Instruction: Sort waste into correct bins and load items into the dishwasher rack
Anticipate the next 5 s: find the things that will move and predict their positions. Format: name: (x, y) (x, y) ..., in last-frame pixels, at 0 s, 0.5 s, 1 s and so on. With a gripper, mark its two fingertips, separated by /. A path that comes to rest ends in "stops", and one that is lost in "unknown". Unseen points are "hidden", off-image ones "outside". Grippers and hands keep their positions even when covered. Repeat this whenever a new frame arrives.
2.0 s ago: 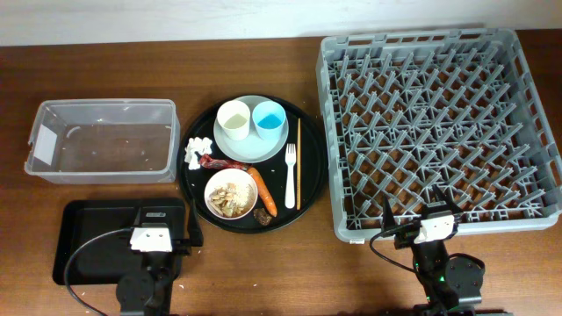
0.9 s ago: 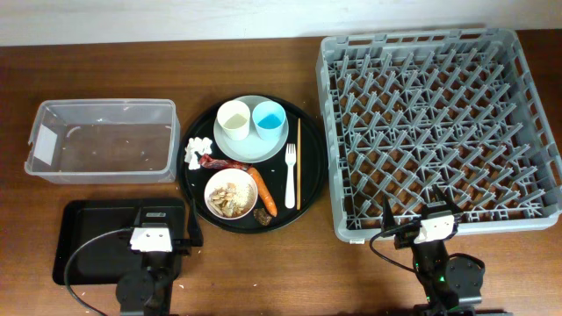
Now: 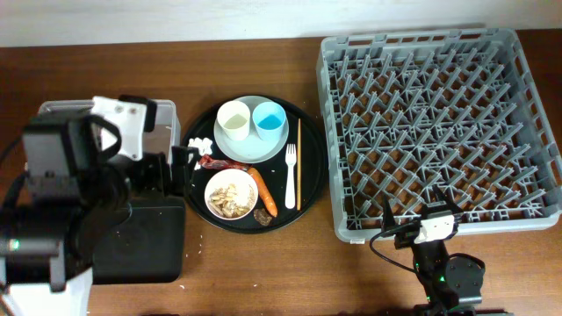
pale pink bowl: (231, 193) (231, 193) (231, 193) (231, 193) (231, 193) (231, 193) (231, 193) (229, 193) hidden hidden (108, 226)
rice and food scraps: (230, 198) (230, 198) (230, 198) (230, 198) (230, 198) (230, 198) (230, 198) (228, 198) hidden hidden (104, 249)
robot's left gripper: (138, 151)/(193, 159) (175, 151)/(205, 146) (241, 180)/(260, 180) (245, 191)/(262, 191) (249, 195)/(260, 196) (254, 193)/(258, 193) (252, 194)/(258, 195) (251, 195)/(251, 195) (185, 180)/(185, 180) (106, 216)/(106, 216) (113, 210)/(113, 210)

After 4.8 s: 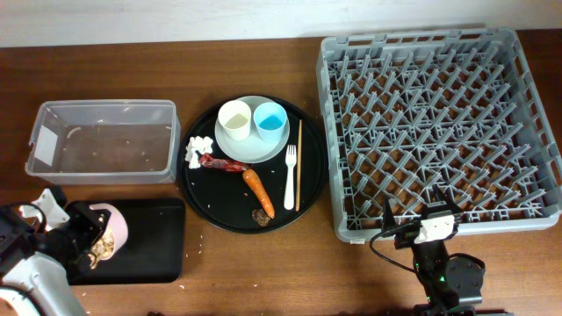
pale pink bowl: (107, 231) (110, 219) (114, 202) (104, 200) (106, 201) (95, 203) (211, 186) (225, 197) stops
rice and food scraps: (100, 246) (109, 254) (120, 243) stops
robot's left gripper: (111, 212)/(111, 212) (110, 210)/(110, 210) (113, 203)/(113, 203) (102, 202)/(102, 202) (101, 202)/(101, 202) (96, 202)/(96, 202) (230, 188)/(230, 188) (241, 203)/(252, 205) (274, 187)/(275, 188) (282, 206)/(282, 206) (288, 216)/(288, 216)

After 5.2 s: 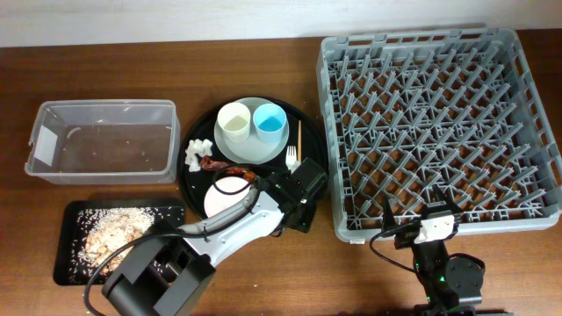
red wrapper: (224, 167) (224, 167) hidden hidden hidden hidden hidden (137, 147) hidden (133, 146) (133, 146)
robot's left gripper: (295, 215)/(295, 215) (194, 151)/(225, 145) (223, 173)/(243, 165) (233, 169)/(233, 169) (221, 174)/(241, 166) (230, 160)/(230, 160) (113, 149)/(113, 149) (114, 157)/(127, 142) (200, 135)/(216, 134) (192, 155)/(205, 153) (189, 161)/(206, 159)

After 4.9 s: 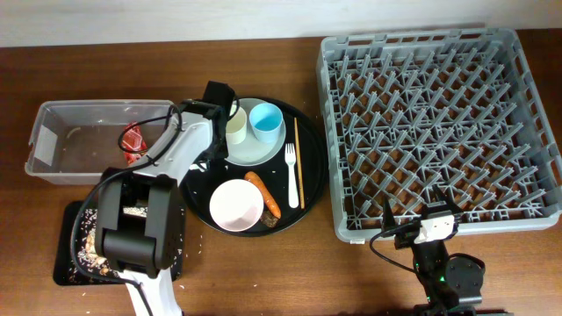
pale pink bowl: (236, 205) (236, 205) (236, 205) (236, 205) (236, 205) (224, 199) stops
crumpled white napkin: (196, 154) hidden hidden (158, 160) stops
orange carrot: (263, 194) (263, 194) (263, 194) (263, 194) (263, 194) (263, 194) (263, 194) (263, 194) (263, 194) (222, 181) (162, 206)
robot's left gripper: (189, 157)/(207, 155) (189, 151)/(189, 151) (131, 144)/(134, 142) (216, 161)/(216, 161) (224, 215)/(224, 215) (201, 195)/(202, 195) (256, 173)/(273, 167) (260, 192)/(276, 183) (257, 195)/(270, 188) (261, 184)/(268, 181) (120, 222)/(124, 214)

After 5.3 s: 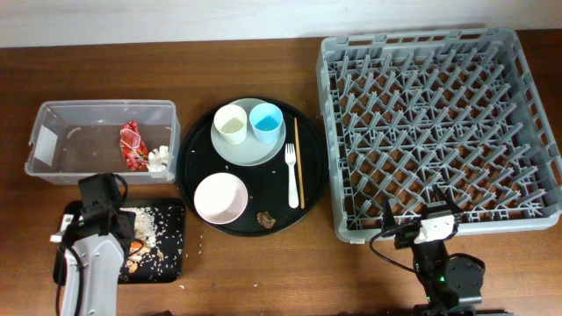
orange carrot: (119, 237) (117, 249) (115, 248) (115, 248) (115, 248) (115, 248) (115, 248) hidden hidden (115, 248) (115, 248)
brown food lump: (265, 219) hidden hidden hidden hidden hidden (172, 234) hidden hidden (172, 234) (172, 234)
robot's left gripper: (112, 245)/(114, 237) (130, 201)/(141, 187) (260, 212)/(275, 211) (256, 216)/(273, 216) (269, 203)/(274, 203) (122, 235)/(126, 230) (147, 207)/(170, 190) (199, 214)/(221, 208) (188, 210)/(210, 204) (186, 202)/(206, 196) (201, 202)/(201, 202)
robot's right gripper: (385, 196)/(432, 186) (385, 196)/(432, 186) (385, 196)/(431, 186) (385, 196)/(431, 186) (385, 196)/(431, 186) (385, 196)/(432, 186) (385, 196)/(431, 186) (385, 196)/(431, 186) (418, 192)/(475, 181) (377, 183)/(420, 177) (372, 184)/(413, 179)

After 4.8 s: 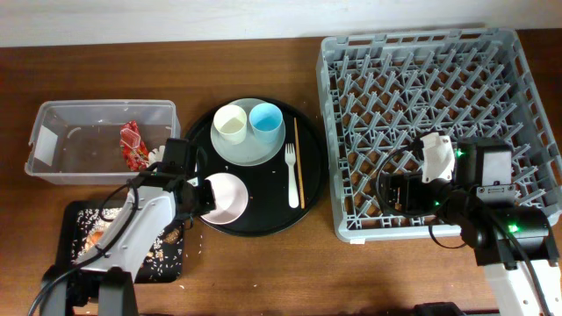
pale pink bowl: (221, 197) (222, 169) (245, 173) (251, 177) (293, 153) (389, 85) (454, 37) (448, 57) (436, 62) (402, 85) (398, 83)
robot's left gripper: (196, 207)/(204, 205) (194, 173)/(194, 173) (219, 176)/(219, 176) (227, 181)/(227, 181) (204, 166)/(233, 164) (182, 165)/(228, 160) stops
robot's right gripper: (372, 183)/(413, 178) (382, 172)/(418, 171) (275, 185)/(295, 173) (277, 167)/(278, 167) (289, 149)/(290, 149) (402, 80)/(402, 80) (463, 30)/(464, 30) (459, 44)/(459, 44) (442, 58)/(442, 58) (384, 77)/(408, 62) (413, 84)/(416, 84)

